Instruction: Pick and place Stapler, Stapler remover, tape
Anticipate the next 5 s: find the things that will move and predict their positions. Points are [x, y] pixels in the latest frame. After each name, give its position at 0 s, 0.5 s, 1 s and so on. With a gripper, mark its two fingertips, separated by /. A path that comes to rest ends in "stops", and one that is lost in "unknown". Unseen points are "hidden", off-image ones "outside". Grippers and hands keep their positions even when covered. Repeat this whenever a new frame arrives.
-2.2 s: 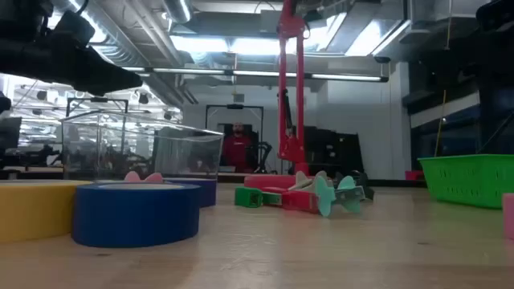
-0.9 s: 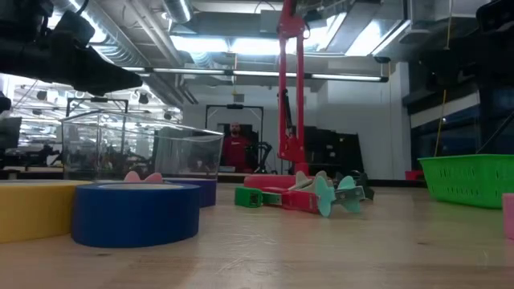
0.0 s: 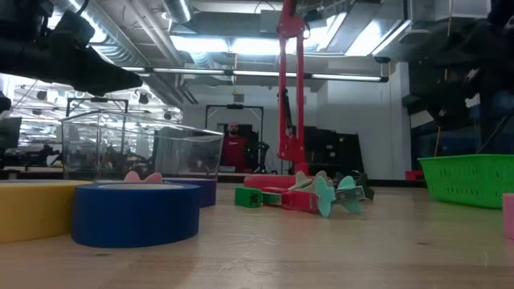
dark staple remover: [355, 187] [355, 187] [355, 187] [355, 187] [355, 187] [357, 187] [361, 188] [364, 188] [367, 188] [370, 189] [383, 164]
robot's right gripper: [427, 61]/[411, 88] [389, 39]/[377, 57] [356, 29]/[341, 50] [376, 108]/[352, 114] [387, 169]/[359, 168] [380, 173]/[364, 171] [377, 174]/[365, 172] [383, 177]/[369, 174] [380, 175]/[375, 175] [375, 174]/[374, 174] [384, 163]/[384, 163]

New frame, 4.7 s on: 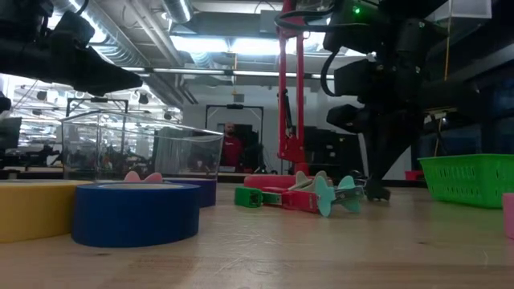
dark staple remover: [371, 189] [391, 147] [411, 105] [441, 99] [470, 117] [487, 137] hidden hidden hidden hidden hidden
robot's right gripper: [377, 174]/[376, 174] [388, 140]/[388, 140] [420, 75]/[420, 75] [457, 69]/[457, 69] [483, 95]/[483, 95] [492, 133]/[490, 133] [486, 135]/[483, 137] [458, 84]/[447, 96] [418, 32]/[399, 53] [398, 69]/[380, 91] [375, 141]/[367, 156]

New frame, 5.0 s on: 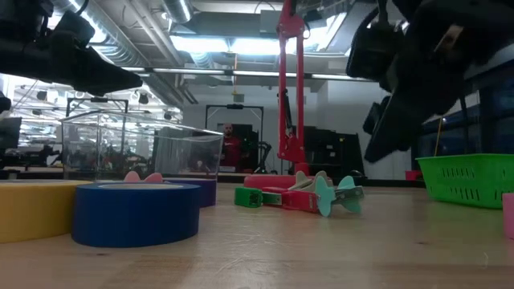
teal staple remover: [337, 196] [337, 196] [337, 196] [333, 196] [331, 196] [340, 153] [348, 110] [351, 22] [416, 18] [463, 91] [471, 128]
robot's right gripper: [375, 141]/[367, 156] [365, 168]/[355, 179] [347, 172]/[340, 181] [339, 175]/[336, 179] [332, 179]/[331, 180] [334, 179]/[334, 179] [348, 112]/[348, 112] [359, 5]/[359, 5] [422, 6]/[422, 6] [473, 93]/[473, 93] [476, 113]/[476, 113]

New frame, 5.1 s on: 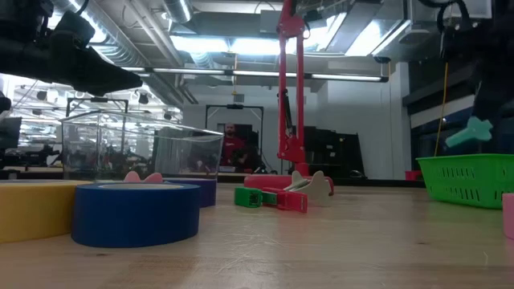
beige staple remover: [307, 188] [307, 188] [307, 188] [307, 188] [307, 188] [307, 188] [307, 188] [307, 188] [307, 188] [312, 189] [331, 188]
red stapler: [287, 200] [287, 200] [287, 200] [287, 200] [287, 200] [287, 200] [287, 200] [287, 200] [287, 200] [287, 200] [275, 201]
robot's right gripper: [477, 122]/[477, 122] [482, 157]/[482, 157] [481, 144]/[478, 150] [429, 47]/[426, 63] outside outside outside [233, 70]/[225, 79] [325, 172]/[310, 169] [320, 172]/[317, 171] [339, 160]/[339, 160]

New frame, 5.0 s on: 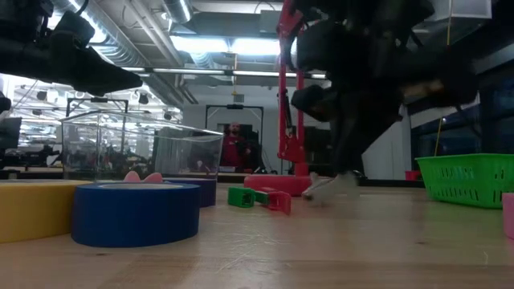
beige staple remover: [331, 188] [339, 96] [393, 116] [448, 135] hidden hidden hidden hidden hidden hidden hidden
robot's right gripper: [339, 160]/[339, 160] [348, 62]/[348, 62] [383, 46]/[383, 46] [456, 106]/[456, 106] [492, 145]/[492, 145] [500, 145]/[494, 147] [499, 123]/[489, 129] [461, 65]/[451, 78] [417, 24]/[409, 38] outside/[340, 2] outside

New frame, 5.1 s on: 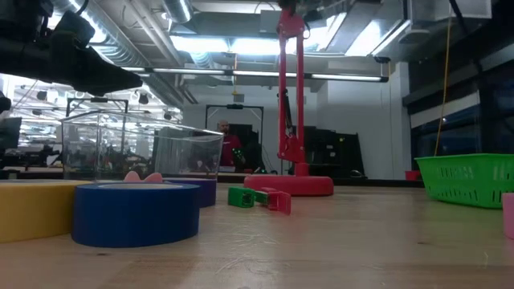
robot's left gripper: [141, 83]/[139, 80] [141, 83]/[139, 80] [141, 83]/[139, 80] [141, 83]/[139, 80] [141, 83]/[139, 80] [142, 49]/[137, 32] outside outside outside outside outside
robot's right gripper: outside outside [222, 25]/[211, 24] [244, 66]/[234, 68] [258, 117]/[256, 121] [274, 80]/[275, 86] [313, 68]/[313, 69] [351, 35]/[351, 36] [372, 22]/[372, 22] [384, 3]/[384, 4] outside

